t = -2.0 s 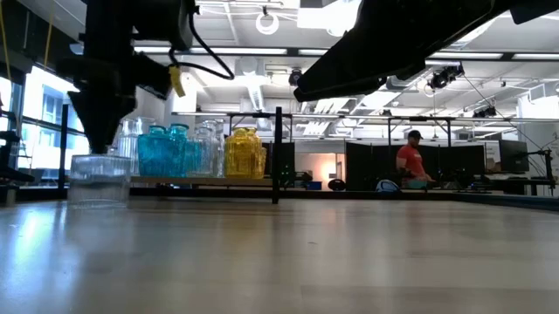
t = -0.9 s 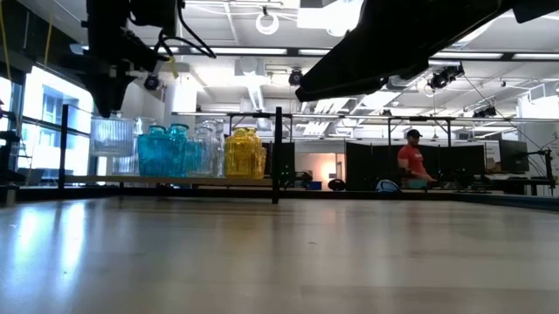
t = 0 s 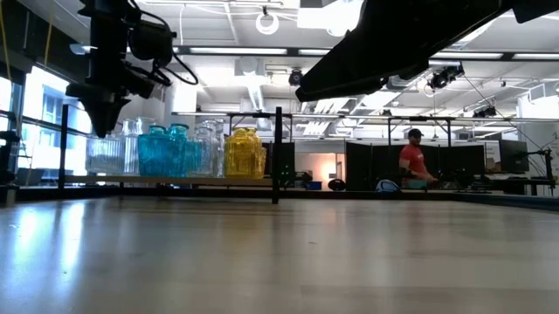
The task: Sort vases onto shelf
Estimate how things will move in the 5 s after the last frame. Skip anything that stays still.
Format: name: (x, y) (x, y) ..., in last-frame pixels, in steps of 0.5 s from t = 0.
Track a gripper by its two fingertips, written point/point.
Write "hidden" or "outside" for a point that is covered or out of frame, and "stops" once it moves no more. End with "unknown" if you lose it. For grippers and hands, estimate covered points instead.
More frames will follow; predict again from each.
short clear ribbed glass vase: (106, 155) (110, 156) (119, 158) (119, 158) (118, 158) (114, 158) (108, 158) (108, 158) (111, 158) (120, 159) (120, 159)
robot's left gripper: (109, 132)/(103, 134) (113, 133)/(108, 135) (121, 136)/(116, 139) (121, 136)/(116, 139) (118, 134)/(111, 139) (116, 134)/(108, 138) (118, 126)/(111, 130) (102, 122)/(97, 125) (86, 137)/(86, 138) (88, 133)/(88, 133) (133, 100)/(133, 100)

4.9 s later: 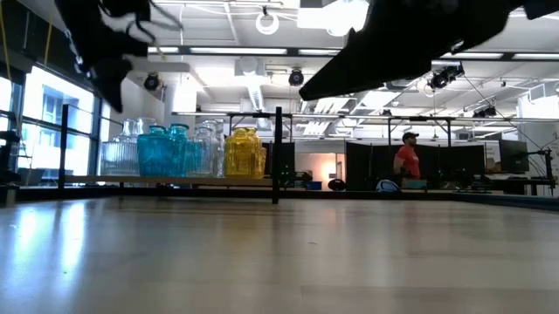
robot's left gripper: (119, 112)/(119, 112) (140, 114)/(140, 114) (130, 134)/(130, 134) (130, 134)/(130, 134) (129, 131)/(129, 131) (155, 90)/(155, 90) (175, 48)/(175, 48) (162, 42)/(162, 42) (147, 50)/(147, 50) (140, 66)/(140, 66) (141, 71)/(141, 71)
robot's right gripper: (302, 92)/(300, 96) (316, 66)/(316, 67) (315, 65)/(315, 65) (315, 65)/(315, 65) (321, 74)/(321, 74) (323, 86)/(323, 86) (386, 70)/(386, 70) (433, 61)/(433, 61) (449, 60)/(449, 60) (452, 68)/(452, 68) (445, 69)/(445, 69)

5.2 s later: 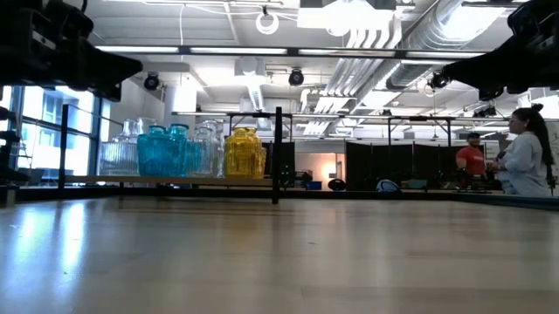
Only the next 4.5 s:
robot's left gripper: (142, 67)/(142, 67) (151, 79)/(151, 79) (157, 104)/(157, 104) (155, 118)/(155, 118) stops
robot's right gripper: (443, 71)/(443, 71) (431, 83)/(431, 83) (427, 107)/(427, 107) stops

